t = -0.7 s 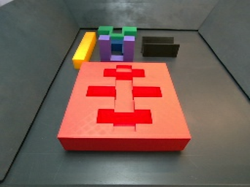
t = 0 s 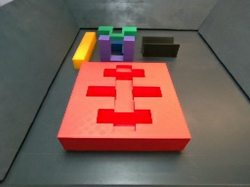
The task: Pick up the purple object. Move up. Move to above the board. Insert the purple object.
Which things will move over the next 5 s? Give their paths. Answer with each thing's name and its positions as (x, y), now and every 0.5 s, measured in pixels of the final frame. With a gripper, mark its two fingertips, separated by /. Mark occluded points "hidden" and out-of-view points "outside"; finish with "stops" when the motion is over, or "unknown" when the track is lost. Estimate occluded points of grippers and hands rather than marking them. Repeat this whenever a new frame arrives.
gripper: outside (156, 9)/(125, 8) (162, 27)/(131, 27) (158, 33)/(126, 32) (144, 32)/(113, 31) (152, 33)/(122, 33) (147, 42)/(119, 41) (145, 49)/(118, 48) (138, 49)/(125, 49) stops

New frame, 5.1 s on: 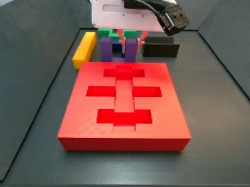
purple U-shaped block: (118, 52) (120, 39) hidden hidden hidden (109, 5) (121, 28) (129, 53) (137, 79) (137, 93) (132, 99)
gripper: (137, 52)/(125, 51) (138, 38)/(125, 38) outside outside outside outside (162, 11)/(133, 12) (179, 56)/(151, 56) (180, 77)/(154, 78) (161, 92)/(137, 93) (158, 93)/(135, 93)

